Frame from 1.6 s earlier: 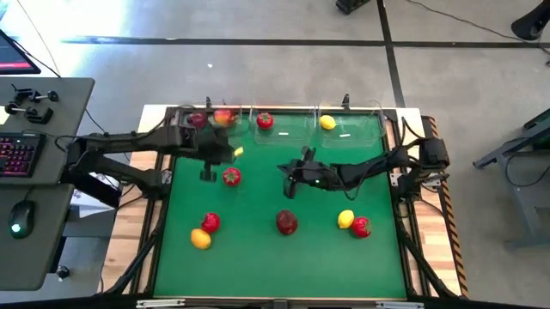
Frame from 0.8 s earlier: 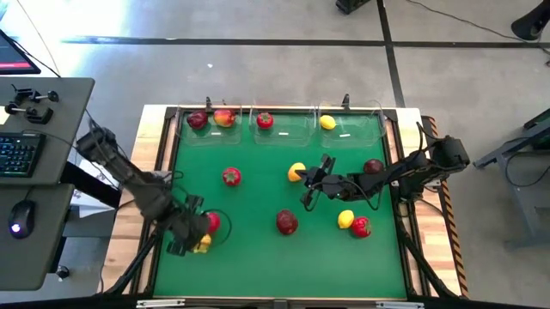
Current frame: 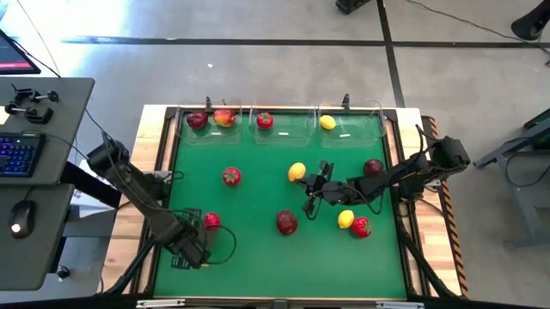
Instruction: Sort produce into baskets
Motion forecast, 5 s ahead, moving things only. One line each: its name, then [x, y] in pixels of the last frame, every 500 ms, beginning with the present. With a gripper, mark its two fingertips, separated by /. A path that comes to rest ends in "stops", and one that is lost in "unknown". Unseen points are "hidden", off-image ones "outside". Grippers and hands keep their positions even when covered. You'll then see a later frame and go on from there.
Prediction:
orange-yellow lemon: hidden hidden hidden hidden hidden hidden [245, 205] [267, 187] [271, 167] [274, 156] [273, 150]
robot's left gripper: [194, 234]/[191, 247] [199, 229]/[195, 244] [199, 231]/[192, 245] [199, 230]/[193, 244] [193, 235]/[189, 246] [205, 229]/[203, 241] [247, 197]/[244, 209] [270, 183]/[266, 195] [275, 160]/[274, 172] [276, 153]/[275, 165] [273, 143]/[274, 154]
robot's right gripper: [295, 180]/[295, 180] [295, 181]/[295, 181] [295, 181]/[295, 181] [296, 181]/[296, 181] [295, 181]/[295, 181] [292, 190]/[292, 190] [291, 187]/[291, 187] [291, 180]/[291, 180] [291, 166]/[291, 166] [291, 152]/[291, 152] [285, 139]/[285, 139]

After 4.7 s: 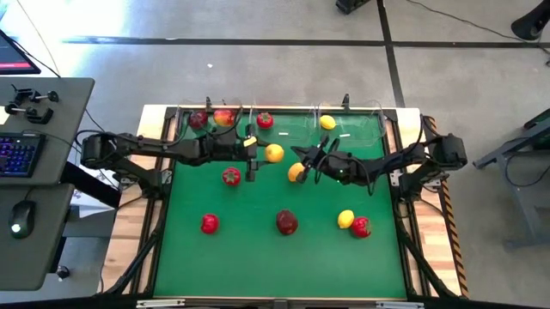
robot's right gripper: [291, 147]/[291, 147] [281, 143]/[281, 143] [281, 145]/[285, 138] [279, 147]/[285, 138] [277, 152]/[282, 143] [279, 154]/[284, 144] [278, 158]/[282, 148] [280, 157]/[282, 151] [280, 156]/[284, 148] [272, 166]/[278, 149] [268, 167]/[274, 150]

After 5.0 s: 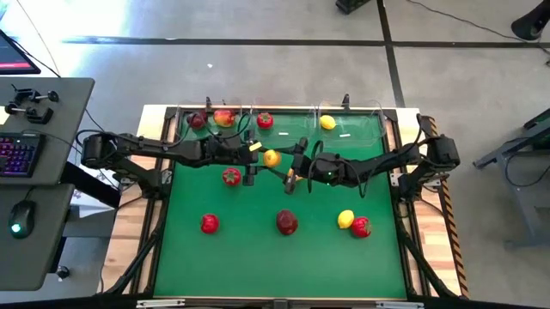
orange-yellow lemon: [272, 158] [275, 163] [277, 162] [280, 161] [293, 150] [313, 134] [328, 120] hidden hidden [345, 124] hidden
robot's left gripper: [273, 154]/[273, 165] [277, 160]/[276, 172] [282, 160]/[282, 172] [281, 158]/[281, 171] [275, 150]/[276, 165] [275, 150]/[276, 166] [275, 150]/[276, 165] [275, 149]/[276, 165] [275, 149]/[276, 165] [273, 145]/[276, 161] [272, 142]/[276, 157]
robot's right gripper: [268, 167]/[274, 150] [268, 170]/[273, 152] [269, 166]/[273, 153] [270, 165]/[274, 153] [276, 154]/[281, 142] [308, 115]/[317, 107] [329, 107]/[338, 102] [331, 115]/[339, 110] [336, 116]/[345, 111] [336, 119]/[347, 113] [334, 109]/[345, 103]

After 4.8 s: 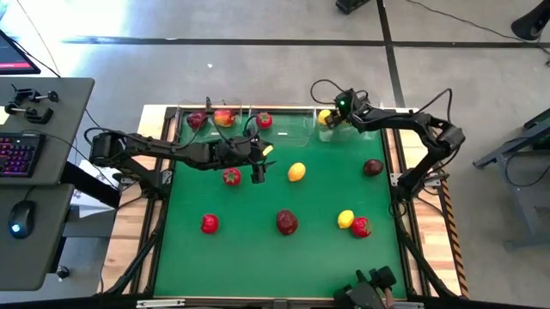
small yellow lemon: [326, 118] [327, 136] stops
robot's left gripper: [273, 145]/[276, 160] [272, 141]/[275, 156] [272, 141]/[275, 156] [272, 142]/[276, 157] [272, 142]/[276, 157] [272, 142]/[276, 157] [274, 149]/[276, 159] [278, 163]/[278, 164] [277, 163]/[277, 163] [275, 170]/[275, 170] [276, 169]/[276, 169]
robot's right gripper: [335, 112]/[346, 106] [332, 109]/[344, 103] [347, 113]/[352, 111] [366, 127]/[367, 127] [369, 137]/[369, 137] [367, 122]/[367, 122] [342, 138]/[342, 138] [339, 150]/[339, 150] [341, 143]/[341, 143] [339, 161]/[339, 161] [354, 212]/[356, 207]

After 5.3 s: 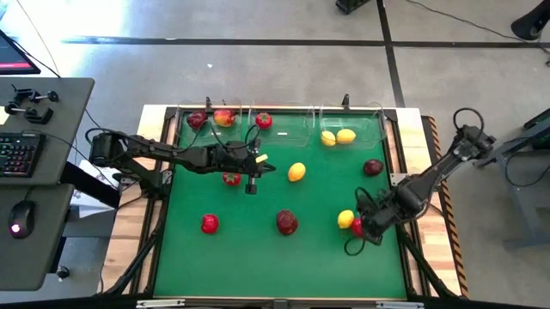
red tomato: [361, 227] [360, 226] [361, 223] [363, 221] [359, 220] [360, 220] [361, 219] [361, 219] [360, 218] [360, 215] [360, 213]
robot's right gripper: [366, 228]/[370, 217] [365, 232]/[370, 222] [366, 225]/[368, 221] [374, 218]/[374, 218] [368, 223]/[368, 222] [370, 219]/[370, 219] [377, 225]/[377, 225] [376, 220]/[376, 220] [369, 225]/[371, 219] [370, 223]/[371, 217] [374, 217]/[377, 211]

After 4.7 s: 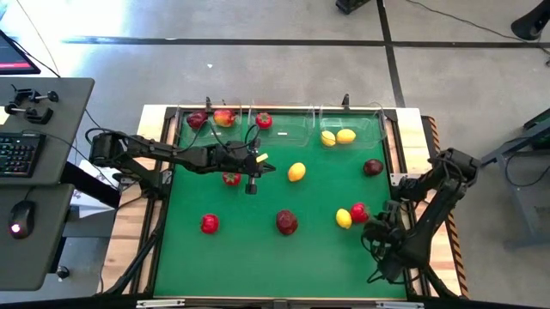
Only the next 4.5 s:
red tomato: [360, 213] [359, 214] [359, 214] [359, 214] [359, 213] [354, 209] [349, 204] [340, 201] [329, 206] [323, 206]
robot's right gripper: [373, 221]/[374, 215] [371, 214]/[373, 209] [368, 214]/[370, 208] [366, 218]/[368, 212] [366, 218]/[368, 212] [368, 214]/[368, 212] [365, 210]/[365, 210] [350, 203]/[350, 203] [338, 195]/[340, 189] [326, 196]/[329, 190]

